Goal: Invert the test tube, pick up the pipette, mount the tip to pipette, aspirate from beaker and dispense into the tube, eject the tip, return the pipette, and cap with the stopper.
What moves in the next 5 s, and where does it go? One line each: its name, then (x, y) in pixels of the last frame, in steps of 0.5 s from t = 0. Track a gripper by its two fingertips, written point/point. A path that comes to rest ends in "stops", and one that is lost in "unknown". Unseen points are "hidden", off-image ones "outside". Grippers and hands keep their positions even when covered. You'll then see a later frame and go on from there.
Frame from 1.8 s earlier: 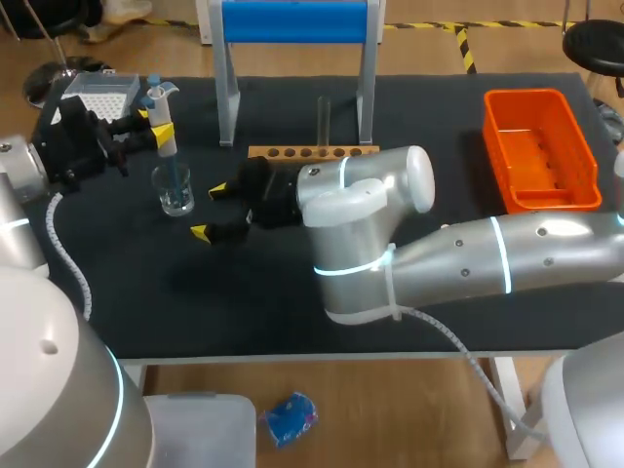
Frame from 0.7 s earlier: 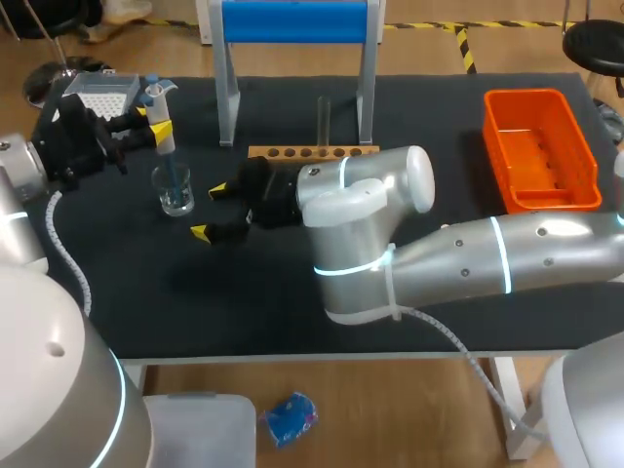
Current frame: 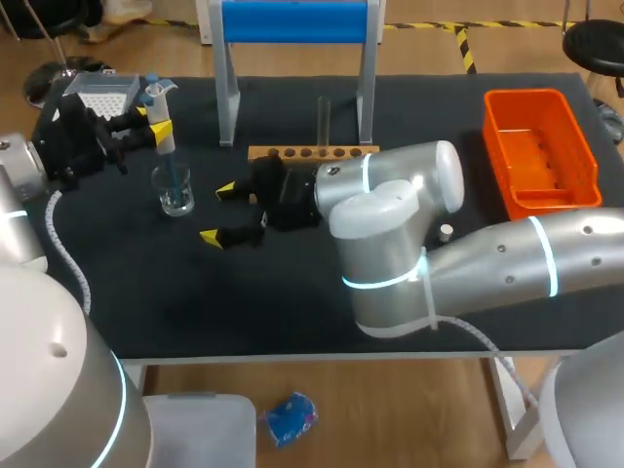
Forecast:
robot's right gripper: (199, 236)/(213, 199) (221, 218)/(231, 178) (241, 164)/(250, 122) (237, 117)/(240, 83) (196, 77)/(196, 74) (179, 72)/(179, 71) (174, 69)/(174, 68) (147, 60)/(147, 60) (129, 62)/(129, 62) (126, 67)/(126, 67) (127, 70)/(127, 70)

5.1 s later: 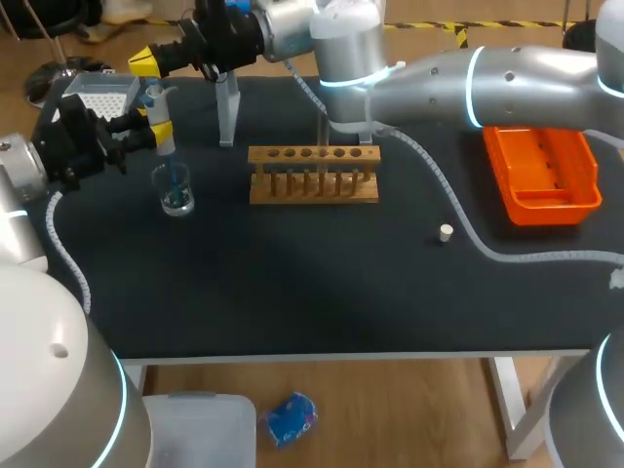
robot's right gripper: (127, 70)/(127, 70) (125, 69)/(125, 69) (128, 72)/(128, 71) (129, 74)/(129, 74) (130, 80)/(130, 80) (132, 86)/(132, 86) (132, 86)/(132, 86) (130, 76)/(130, 76) (126, 58)/(126, 58) (160, 42)/(158, 38) (235, 63)/(226, 34)

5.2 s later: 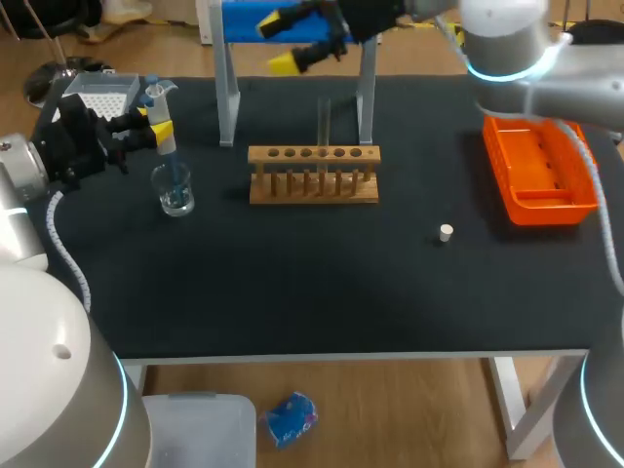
white and blue pipette: (163, 131) (163, 131) (163, 131) (163, 131) (163, 131) (163, 131) (163, 131) (157, 118) (161, 90) (168, 57) (175, 24)
robot's left gripper: (164, 113)/(171, 122) (164, 113)/(170, 122) (164, 113)/(170, 122) (164, 113)/(171, 122) (164, 113)/(171, 122) (164, 113)/(171, 122) (164, 113)/(170, 121) (156, 99)/(163, 108) (159, 96)/(166, 105) (155, 60)/(163, 71) outside/(177, 3)
robot's right gripper: (267, 69)/(258, 37) (332, 80)/(325, 45) (366, 95)/(360, 61) (363, 110)/(358, 80) (350, 121)/(343, 93) (344, 127)/(335, 100) stops

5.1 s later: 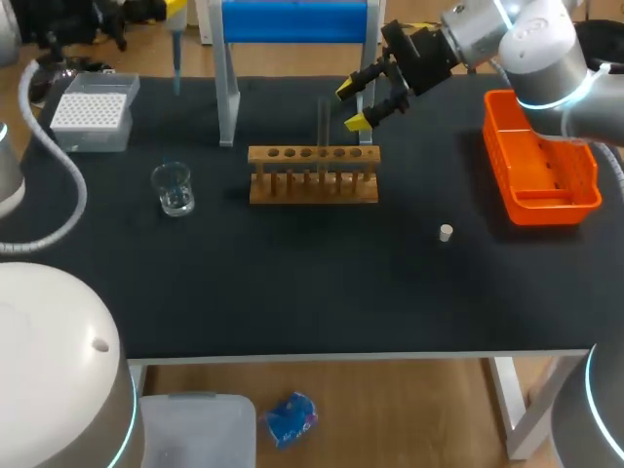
white and blue pipette: (176, 18) (255, 10) (328, 4) (340, 5) (341, 6) (338, 6) (336, 8) (335, 10) (334, 12) stops

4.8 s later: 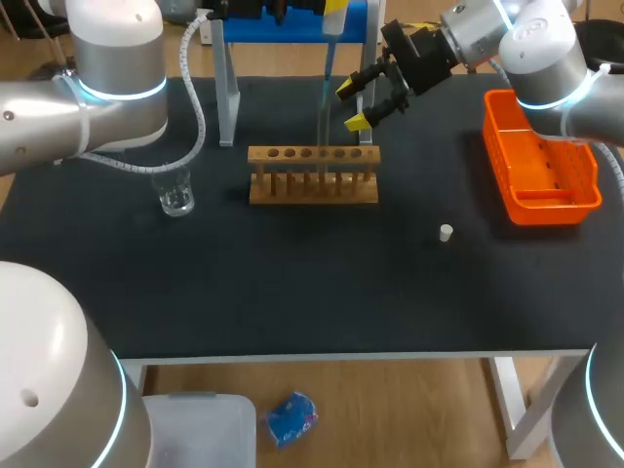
white and blue pipette: (334, 17) (336, 16) (336, 15) (335, 20) (334, 24) (332, 28) (331, 34) (330, 37) stops
robot's left gripper: outside outside outside outside outside/(345, 2) (342, 1)/(345, 10) (340, 7)/(343, 16) (338, 10)/(341, 18) stops

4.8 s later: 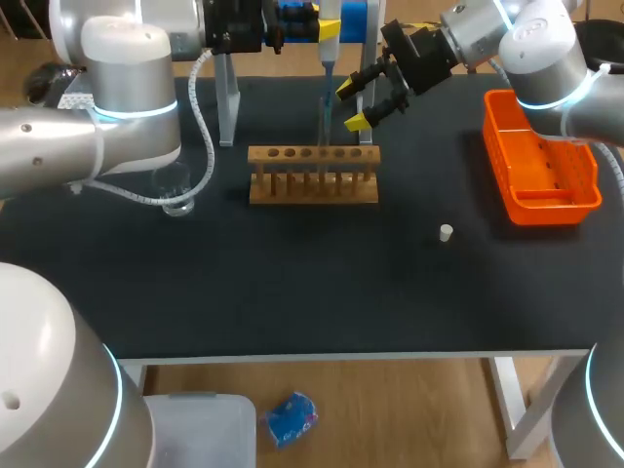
robot's right gripper: (344, 127)/(335, 100) (344, 127)/(335, 100) (357, 119)/(347, 91) (396, 77)/(387, 44) (407, 14)/outside outside outside outside outside outside outside

